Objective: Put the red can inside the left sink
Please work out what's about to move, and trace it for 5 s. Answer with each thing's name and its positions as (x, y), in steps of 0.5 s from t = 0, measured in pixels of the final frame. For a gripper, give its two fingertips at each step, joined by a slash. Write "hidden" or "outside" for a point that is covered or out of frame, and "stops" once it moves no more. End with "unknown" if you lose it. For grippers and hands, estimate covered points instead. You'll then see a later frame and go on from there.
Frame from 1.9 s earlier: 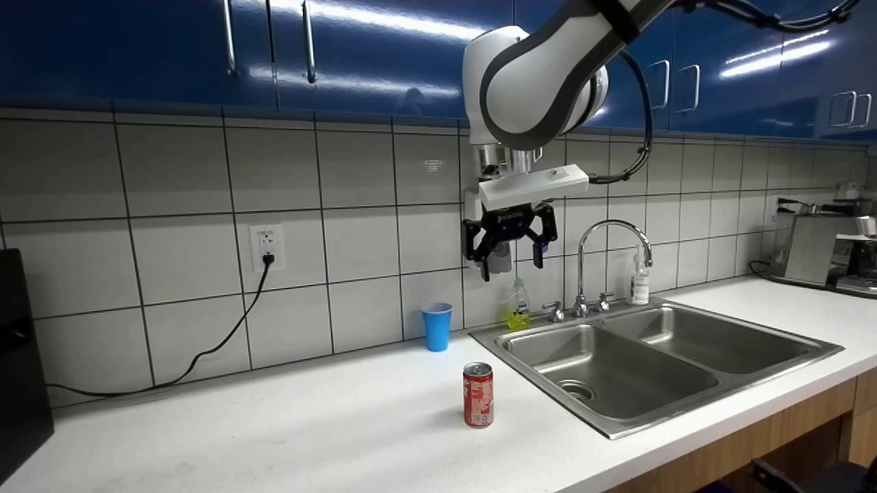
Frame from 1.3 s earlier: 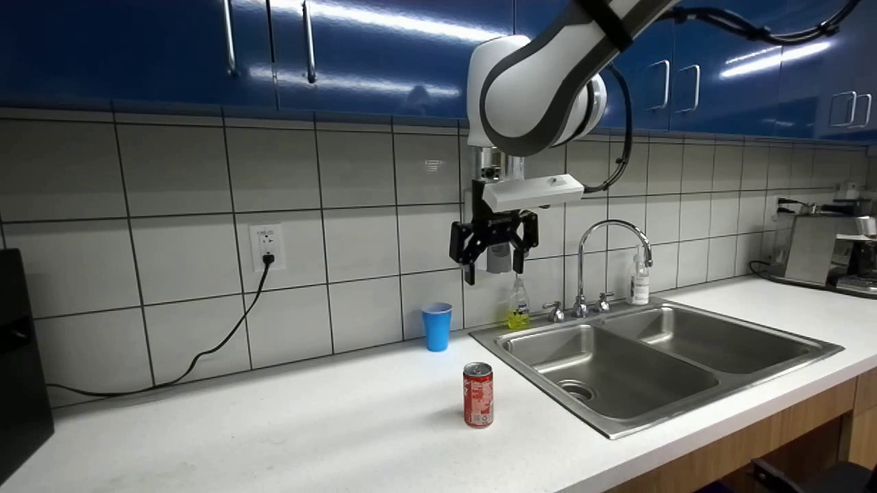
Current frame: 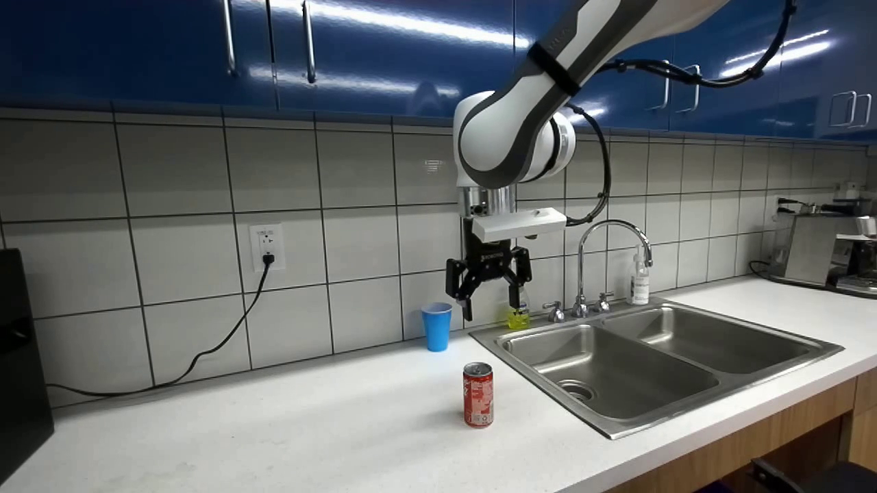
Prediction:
red soda can: (478, 394) (478, 394) (478, 394) (478, 394) (478, 394) (478, 394) (478, 394) (481, 394) (481, 393) (474, 376) (473, 356)
gripper: (511, 306)/(470, 318) (507, 320)/(466, 331) (504, 335)/(464, 345) (499, 356)/(461, 368) (491, 368)/(454, 381) (494, 372)/(457, 385) (496, 373)/(461, 386) (493, 379)/(469, 389) (492, 378)/(468, 387) (486, 362)/(461, 371) (483, 342)/(459, 350)

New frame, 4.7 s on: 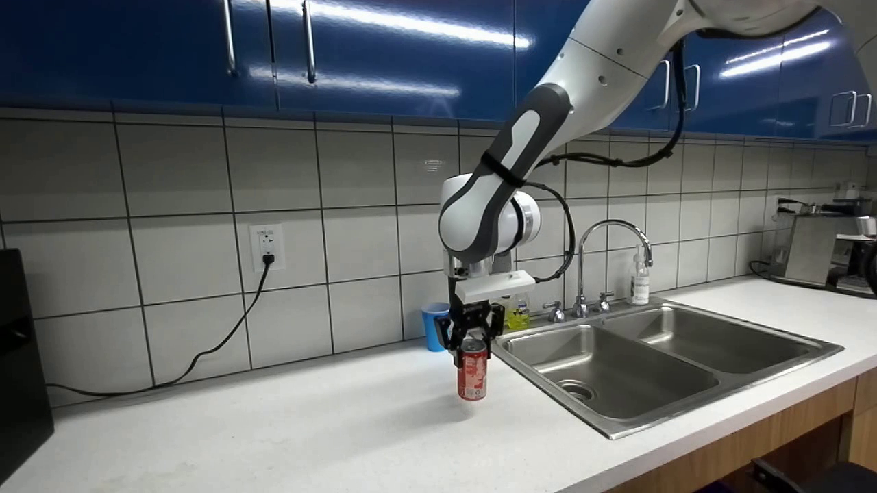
red soda can: (471, 370) (474, 349) (493, 338) (529, 336) (563, 337) (586, 341) (601, 346) (605, 365) (603, 384) (591, 396) (588, 397)
gripper: (484, 356)/(460, 365) (486, 336)/(462, 343) (506, 328)/(482, 334) (541, 325)/(516, 330) (577, 329)/(551, 332) (607, 332)/(580, 333) (616, 338)/(590, 339) (620, 359)/(593, 360) (616, 380)/(590, 379) (604, 397)/(578, 396) (603, 396)/(576, 395)

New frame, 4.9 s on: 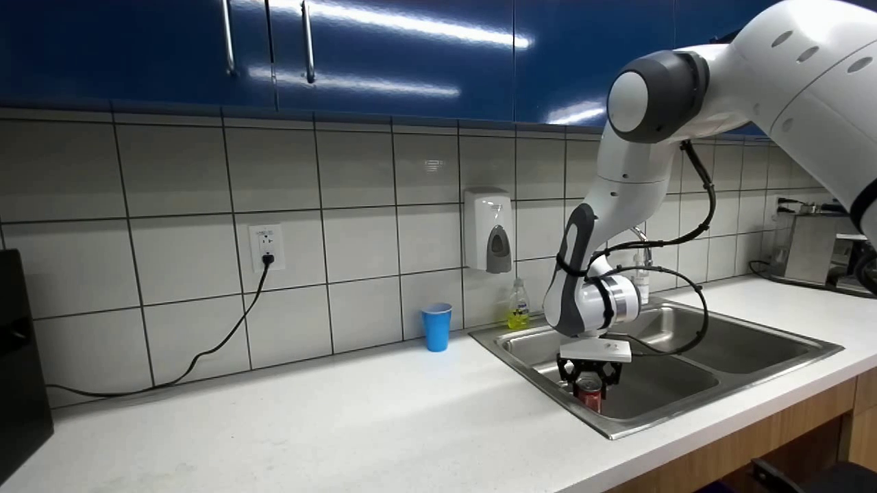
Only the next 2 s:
gripper: (602, 396)/(577, 395) (608, 397)/(571, 396) (599, 375)/(562, 376) (601, 355)/(564, 359) (578, 346)/(542, 352)

